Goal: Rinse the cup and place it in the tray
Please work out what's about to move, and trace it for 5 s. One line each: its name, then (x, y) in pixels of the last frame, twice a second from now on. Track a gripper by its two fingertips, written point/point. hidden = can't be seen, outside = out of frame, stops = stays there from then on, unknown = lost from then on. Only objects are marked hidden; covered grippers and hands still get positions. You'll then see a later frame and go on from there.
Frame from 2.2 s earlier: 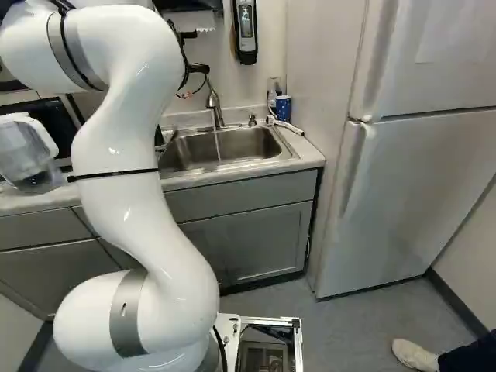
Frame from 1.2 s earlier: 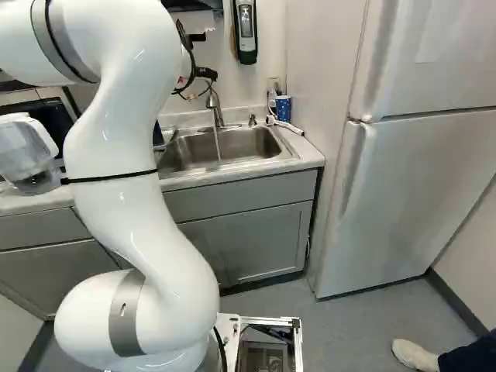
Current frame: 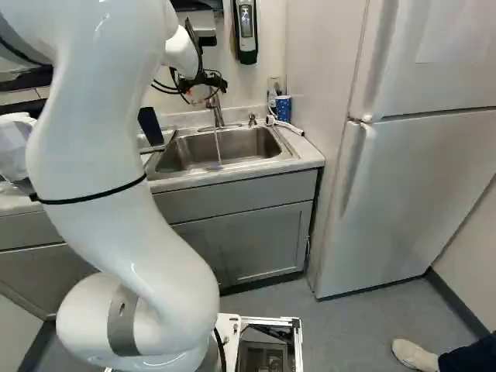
black gripper with orange tips: (189, 90)/(225, 91) (187, 104)/(223, 105) (185, 119)/(222, 119) (183, 127)/(220, 127) (182, 128)/(219, 127) (184, 115)/(221, 114) (186, 100)/(222, 100) (187, 83)/(222, 84) (187, 68)/(220, 70) (182, 64)/(215, 66) (178, 64)/(210, 68)

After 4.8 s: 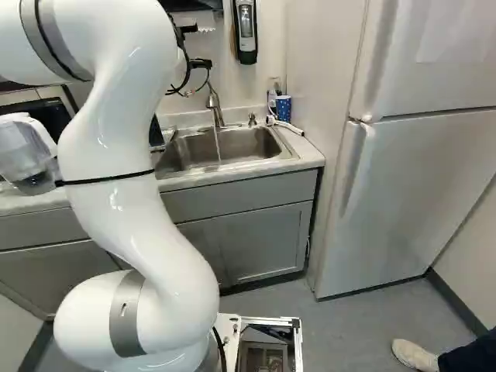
black gripper with orange tips: (178, 64)/(211, 67) (177, 66)/(209, 69) (176, 70)/(208, 73) (176, 73)/(208, 76) (178, 72)/(211, 76) (178, 73)/(212, 77) (177, 75)/(211, 78) (179, 73)/(213, 76) (184, 73)/(217, 76) (187, 78)/(222, 80) (189, 101)/(226, 94)

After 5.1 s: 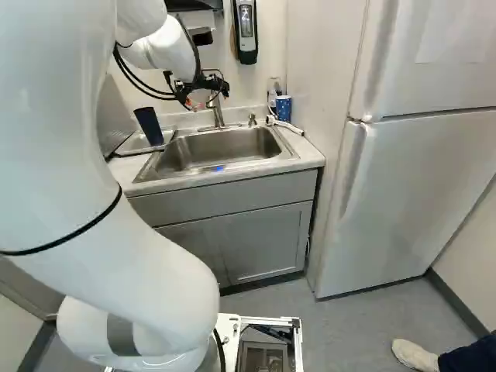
metal faucet lever: (210, 86) (210, 86) (210, 86) (210, 86) (210, 86) (211, 86) (213, 86) (216, 85) (219, 84) (229, 83) (240, 83)
black gripper with orange tips: (189, 106)/(227, 97) (195, 125)/(231, 115) stops

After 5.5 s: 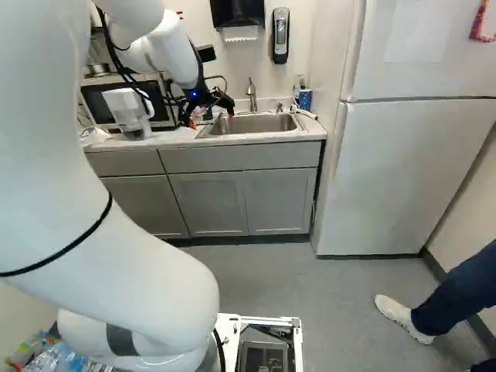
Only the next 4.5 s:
black gripper with orange tips: (195, 129)/(231, 119) (195, 129)/(231, 119) (195, 129)/(231, 119) (195, 131)/(232, 121) (196, 136)/(233, 126) (199, 143)/(236, 134) (204, 151)/(239, 145) (206, 158)/(242, 155) (207, 167)/(244, 165) (207, 176)/(245, 173)

